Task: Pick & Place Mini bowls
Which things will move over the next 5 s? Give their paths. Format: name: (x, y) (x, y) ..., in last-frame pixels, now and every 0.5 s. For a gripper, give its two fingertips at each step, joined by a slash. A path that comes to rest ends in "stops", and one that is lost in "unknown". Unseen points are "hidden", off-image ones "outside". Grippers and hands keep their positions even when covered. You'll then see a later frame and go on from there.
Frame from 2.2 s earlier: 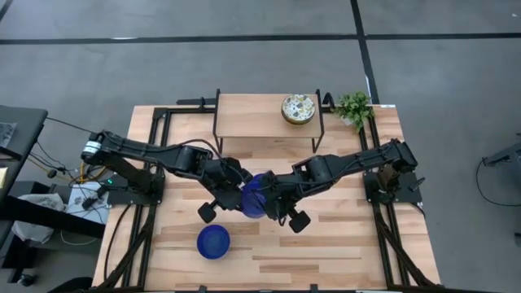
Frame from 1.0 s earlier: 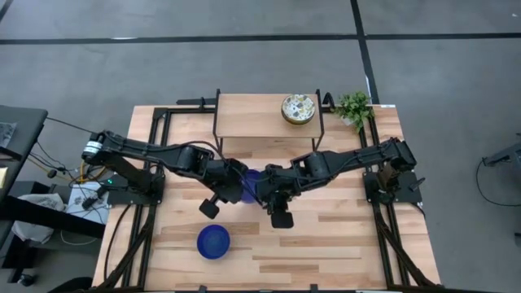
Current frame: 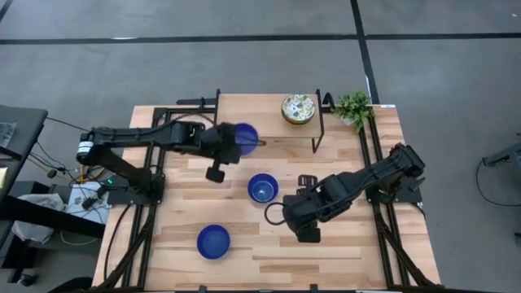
blue bowl: (243, 139) (246, 124) (248, 114) (247, 110) stops
robot's left gripper: (238, 155)/(238, 155) (247, 134)/(247, 134) (251, 124)/(251, 124) (246, 122)/(246, 122) (247, 121)/(247, 122) (248, 116)/(248, 121) (244, 119)/(245, 125) (229, 132)/(231, 138) (231, 135)/(232, 140) stops
robot's right gripper: (297, 217)/(297, 205) (302, 206)/(303, 194) (313, 202)/(313, 192) (316, 200)/(316, 190) stops

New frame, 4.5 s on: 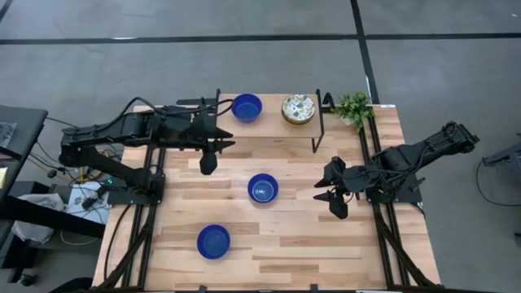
robot's left gripper: (233, 136)/(234, 142) (233, 136)/(234, 142) (234, 136)/(235, 142) (225, 198)/(225, 203) (220, 217)/(221, 223) (201, 230)/(203, 236) (198, 232)/(199, 238) (199, 233)/(200, 238) (200, 234)/(201, 240) (206, 237)/(209, 249) (206, 250)/(208, 266)
robot's right gripper: (314, 198)/(314, 188) (314, 198)/(314, 188) (313, 198)/(314, 188) (308, 199)/(308, 188) (308, 199)/(308, 188) (308, 199)/(308, 188) (308, 199)/(308, 188) (317, 187)/(317, 176) (327, 199)/(323, 190) (325, 195)/(322, 186) (325, 195)/(322, 186)

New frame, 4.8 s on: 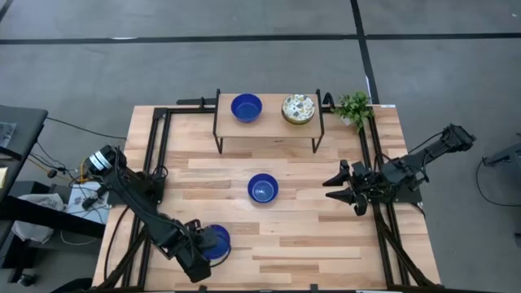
blue bowl: (213, 242) (213, 242) (213, 242) (215, 239) (222, 227) (230, 214) (242, 193) (255, 159) (260, 112) (258, 92) (249, 84)
robot's left gripper: (207, 246)/(210, 262) (207, 250)/(209, 266) (207, 250)/(209, 266) (207, 259)/(207, 262) (218, 246)/(218, 246) (223, 221)/(223, 221) (228, 220)/(228, 220) (254, 186)/(254, 187) (260, 125)/(260, 125) (258, 108)/(258, 108) (250, 102)/(250, 102)

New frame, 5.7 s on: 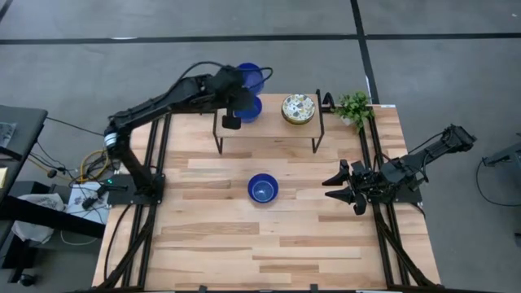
blue bowl: (247, 80) (245, 94) (246, 103) stops
robot's left gripper: (247, 98)/(247, 98) (244, 110)/(244, 111) (244, 116)/(244, 116) (244, 117)/(244, 118) (244, 117)/(244, 118) (245, 115)/(244, 120) (250, 131)/(248, 138) (251, 183)/(248, 189) (245, 211)/(241, 217) (257, 205)/(252, 216) (258, 201)/(253, 212)

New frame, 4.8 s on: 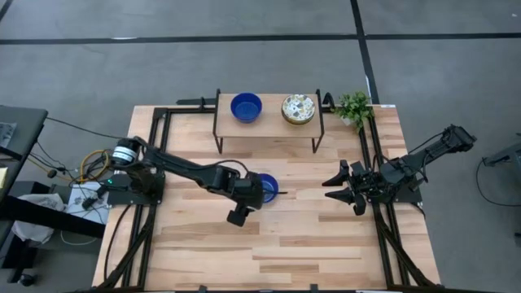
blue bowl: (263, 188) (263, 188) (263, 188) (261, 187) (263, 186) (265, 184) (261, 160) (249, 116) (243, 99) (242, 94) (244, 98)
robot's left gripper: (259, 200)/(254, 211) (259, 200)/(254, 210) (258, 200)/(254, 208) (258, 202)/(258, 203) (262, 197)/(262, 197) (247, 208)/(246, 209) (262, 173)/(262, 173) (251, 129)/(251, 129) (249, 116)/(249, 117) (249, 112)/(249, 112) (250, 110)/(250, 110)

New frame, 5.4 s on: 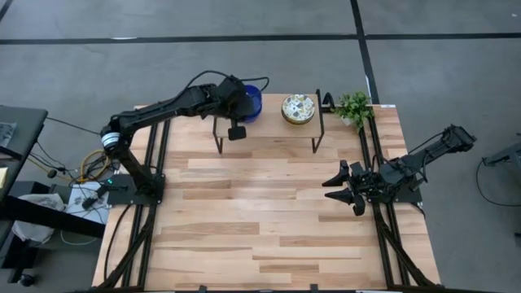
robot's left gripper: (249, 114)/(249, 115) (249, 114)/(249, 114) (250, 114)/(250, 115) (250, 112)/(251, 117) (245, 110)/(246, 118) (231, 117)/(233, 124) (228, 140)/(229, 146) (210, 147)/(210, 153) (196, 166)/(193, 172) (202, 166)/(200, 172) (205, 170)/(203, 176)
robot's right gripper: (324, 195)/(321, 186) (324, 195)/(321, 186) (324, 195)/(321, 186) (324, 195)/(321, 186) (324, 195)/(321, 186) (324, 195)/(321, 186) (324, 195)/(321, 186) (324, 195)/(322, 186) (333, 193)/(329, 184) (336, 193)/(331, 184) (339, 198)/(333, 189)

